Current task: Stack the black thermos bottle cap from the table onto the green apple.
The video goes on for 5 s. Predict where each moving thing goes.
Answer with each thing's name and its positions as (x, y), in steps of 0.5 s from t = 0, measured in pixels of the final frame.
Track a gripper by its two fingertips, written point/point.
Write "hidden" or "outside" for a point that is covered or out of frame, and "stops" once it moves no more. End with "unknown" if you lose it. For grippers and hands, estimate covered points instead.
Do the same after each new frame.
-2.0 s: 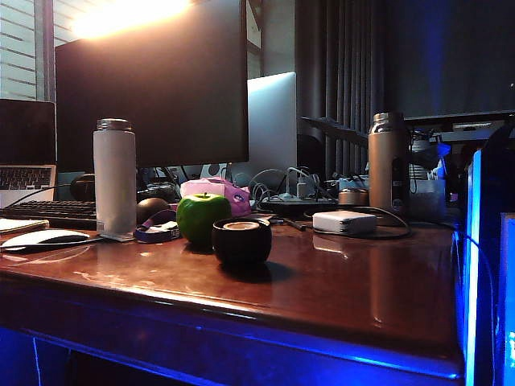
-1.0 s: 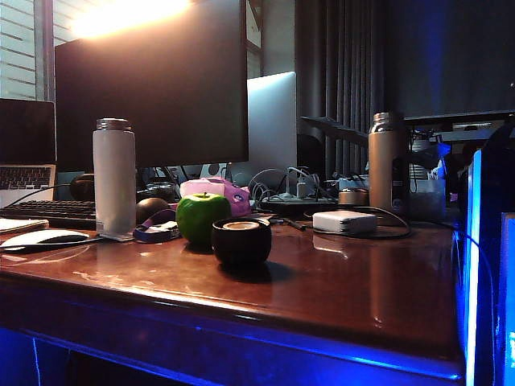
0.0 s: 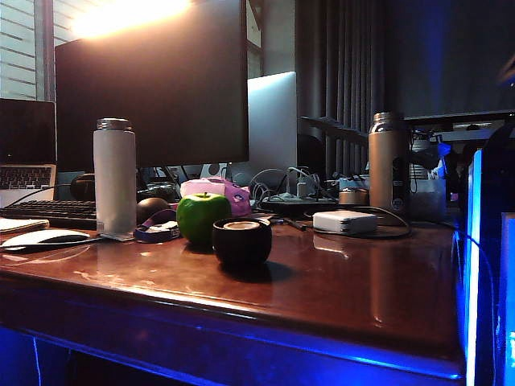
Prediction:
black thermos bottle cap: (242, 243) (242, 243) (242, 243) (242, 243) (242, 243) (242, 243) (242, 243) (242, 243) (241, 243) (239, 242) (235, 226)
robot's right gripper: (506, 74)/(507, 74) (403, 123)/(424, 131) (299, 172)/(339, 182) (271, 198)/(313, 200) (246, 212)/(287, 205) (229, 221)/(271, 211) (221, 250)/(262, 234) (211, 265)/(251, 245) (213, 267)/(254, 246) (221, 264)/(249, 249) (219, 249)/(247, 236)

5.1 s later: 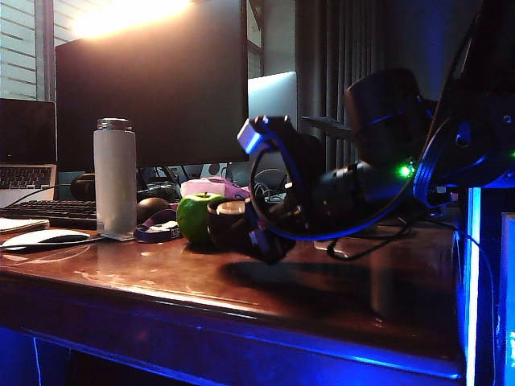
black thermos bottle cap: (235, 224) (227, 187) (216, 144) (212, 164) (207, 178) stops
robot's right gripper: (218, 244)/(246, 230) (209, 203)/(240, 196) (201, 151)/(229, 150) (196, 173)/(222, 170) (192, 188)/(216, 185) (191, 191)/(216, 187) (190, 192)/(217, 187) (188, 193)/(219, 187) stops

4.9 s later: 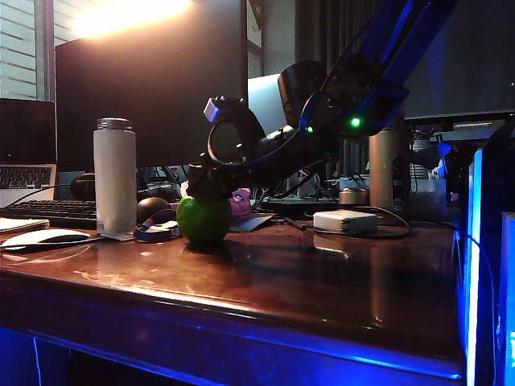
robot's right gripper: (185, 192)/(221, 185) (188, 197)/(224, 190) (190, 201)/(225, 194) (208, 202)/(243, 196) (254, 163)/(288, 159) (320, 98)/(321, 98) (381, 40)/(382, 40) (492, 103)/(493, 103) outside outside outside

